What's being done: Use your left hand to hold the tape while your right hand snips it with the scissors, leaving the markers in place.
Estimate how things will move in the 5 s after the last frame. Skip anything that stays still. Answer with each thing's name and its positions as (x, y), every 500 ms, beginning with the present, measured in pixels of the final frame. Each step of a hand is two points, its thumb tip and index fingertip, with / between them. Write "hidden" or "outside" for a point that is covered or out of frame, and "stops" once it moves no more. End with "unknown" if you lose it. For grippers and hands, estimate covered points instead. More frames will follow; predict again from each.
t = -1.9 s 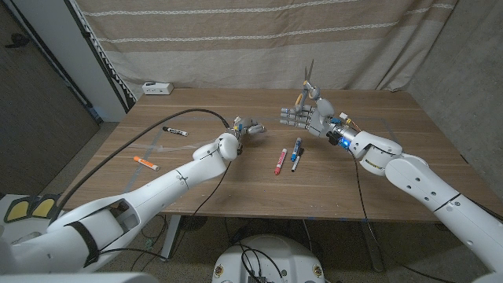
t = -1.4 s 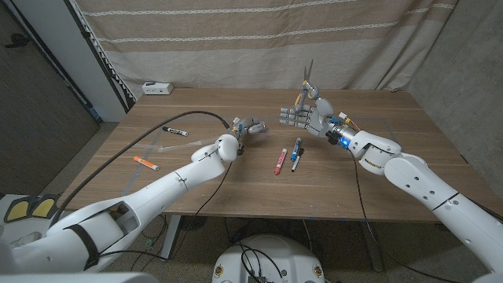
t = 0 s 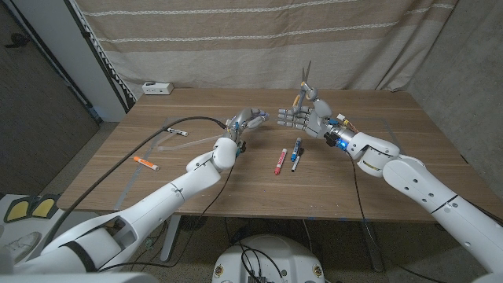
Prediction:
left robot hand: (265, 118) (264, 119) (263, 121) (262, 122) (260, 122) (260, 122) (260, 124) (259, 126) (258, 129) (258, 132) (258, 134)

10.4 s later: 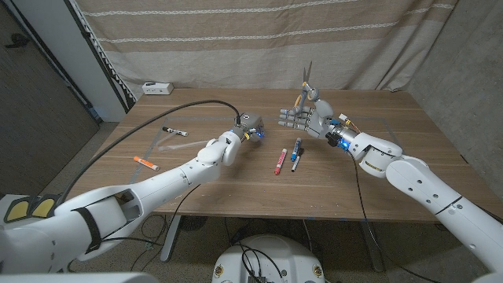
clear tape strip: (199, 143) (199, 145) (200, 145) (204, 144) (210, 143) (215, 142) (222, 138) (225, 134) (226, 131) (227, 127) (229, 123)
left robot hand: (259, 139) (260, 139) (262, 139) (264, 134) (267, 126) (268, 119) (268, 108) (271, 98) (273, 91) (273, 87) (275, 82)

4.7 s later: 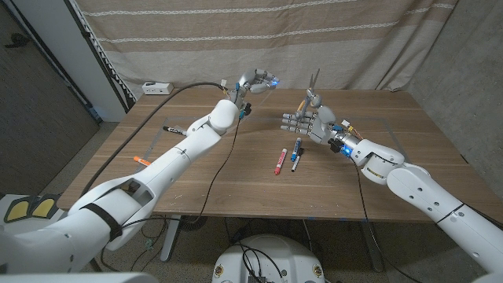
clear tape strip: (227, 126) (230, 122) (233, 117) (236, 114) (239, 110) (243, 108) (247, 106) (251, 103) (255, 102) (261, 101) (267, 99)
grey and yellow scissors: (308, 97) (309, 98) (310, 99) (311, 99) (311, 100) (311, 101) (310, 103) (310, 104) (307, 106) (303, 108) (299, 110)
left robot hand: (273, 86) (276, 80) (279, 74) (282, 70) (285, 67) (287, 63) (291, 59) (294, 54) (298, 52) (302, 51) (306, 50)
right robot hand: (308, 91)/(284, 116) (309, 92)/(284, 117) (310, 93)/(285, 118) (311, 94)/(285, 119) (311, 95)/(286, 119) (311, 96)/(286, 120) (310, 97)/(286, 122) (310, 99)/(286, 123) (307, 102)/(284, 126) (302, 104)/(280, 128) (299, 106)/(277, 130)

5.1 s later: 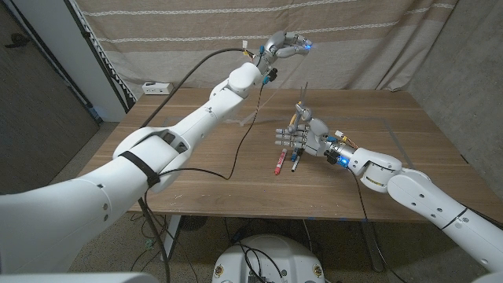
clear tape strip: (268, 99) (273, 100) (278, 100) stops
left robot hand: (307, 50) (312, 52) (317, 52) (318, 53) (316, 55) (313, 54) (312, 56) (311, 57) (310, 55) stops

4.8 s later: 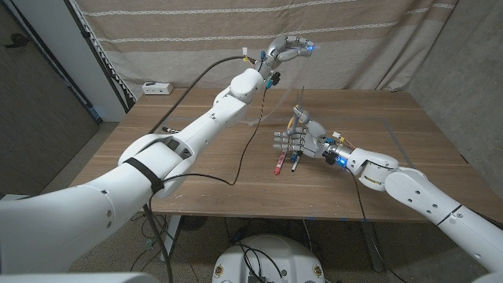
left robot hand: (310, 52) (312, 52) (313, 51) (314, 51) (316, 52) (317, 53) (317, 55) (317, 57) stops
right robot hand: (295, 108)/(274, 134) (294, 109)/(274, 134) (292, 110)/(274, 135) (292, 110)/(274, 135) (291, 110)/(274, 135) (288, 112)/(273, 137) (286, 113)/(272, 138) (284, 115)/(271, 140) (284, 116)/(272, 141) stops

